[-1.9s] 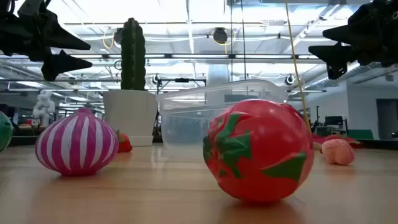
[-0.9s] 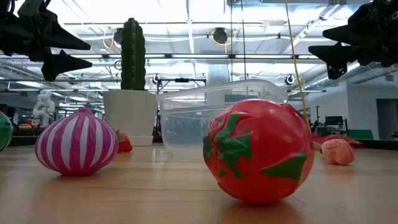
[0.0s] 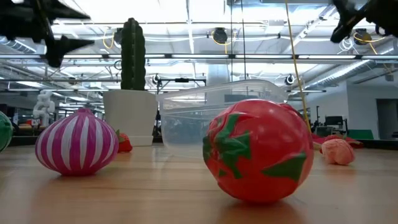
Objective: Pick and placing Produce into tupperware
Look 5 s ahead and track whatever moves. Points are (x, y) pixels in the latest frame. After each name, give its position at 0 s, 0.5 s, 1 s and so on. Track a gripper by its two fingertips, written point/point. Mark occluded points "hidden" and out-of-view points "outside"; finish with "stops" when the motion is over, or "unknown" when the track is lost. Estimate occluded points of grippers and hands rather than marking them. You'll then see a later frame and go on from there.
robot's left gripper: (96, 39)/(91, 15) outside outside outside outside outside outside outside outside outside outside

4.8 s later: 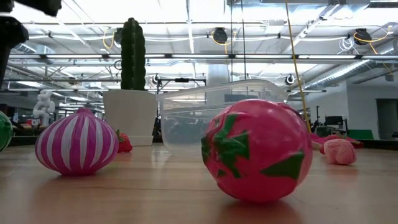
green striped toy watermelon: (1, 131) (1, 131) (1, 131) (0, 131) (2, 132) (3, 132) (2, 131) (2, 123) (3, 103) (35, 66) (107, 25)
robot's left gripper: outside outside outside outside outside outside outside outside outside (39, 79)/(31, 58) (106, 40)/(111, 13)

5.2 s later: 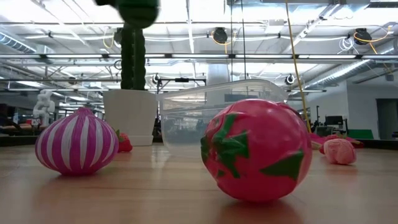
green striped toy watermelon: (138, 9) (167, 26) (195, 43) (213, 59) (219, 73) (227, 90) (228, 101) (228, 99) hidden hidden hidden
robot's left gripper: (142, 23)/outside (199, 22)/(211, 5) (208, 42)/(222, 28) (209, 75)/(225, 64) (217, 83)/(239, 70) (214, 98)/(242, 88) (218, 105)/(249, 96) (217, 105)/(249, 96) (214, 105)/(253, 94) (167, 12)/outside (76, 67)/(105, 72)

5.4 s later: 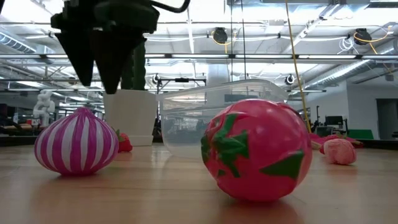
robot's left gripper: (87, 84)/(110, 91) (70, 98)/(74, 84) (102, 109)/(101, 105) (112, 122)/(118, 119) (112, 132)/(122, 130) (112, 140)/(125, 138) (112, 145)/(126, 144) (110, 145)/(125, 145) (112, 145)/(127, 144) (108, 153)/(120, 153) (114, 153)/(124, 151)

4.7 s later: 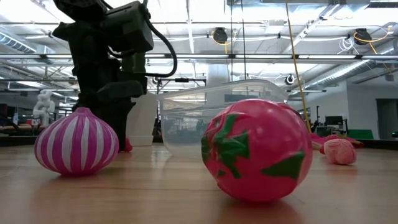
small red toy strawberry: (122, 142) (127, 142) (125, 115) (123, 88) (131, 58) (154, 22) (194, 7) (210, 37) (216, 84) (213, 100) hidden
robot's left gripper: (110, 153)/(121, 152) (119, 152)/(128, 150) (120, 150)/(128, 148) (105, 122)/(113, 115) (125, 66)/(133, 53) (151, 30)/(158, 13) (191, 17)/outside (206, 43)/(218, 28) (209, 94)/(222, 85) (205, 108)/(219, 101) (206, 109)/(222, 102)

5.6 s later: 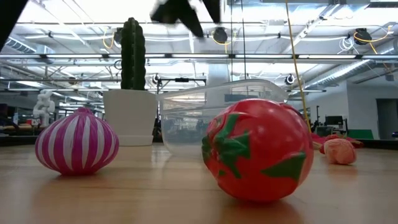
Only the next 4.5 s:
robot's left gripper: (202, 37)/(218, 23) (103, 22)/(126, 14) (84, 84)/(116, 84) (64, 106)/(96, 106) (81, 101)/(110, 91) (84, 104)/(112, 94) (79, 123)/(109, 115) (84, 142)/(114, 136) (79, 156)/(110, 150) (86, 135)/(116, 127)

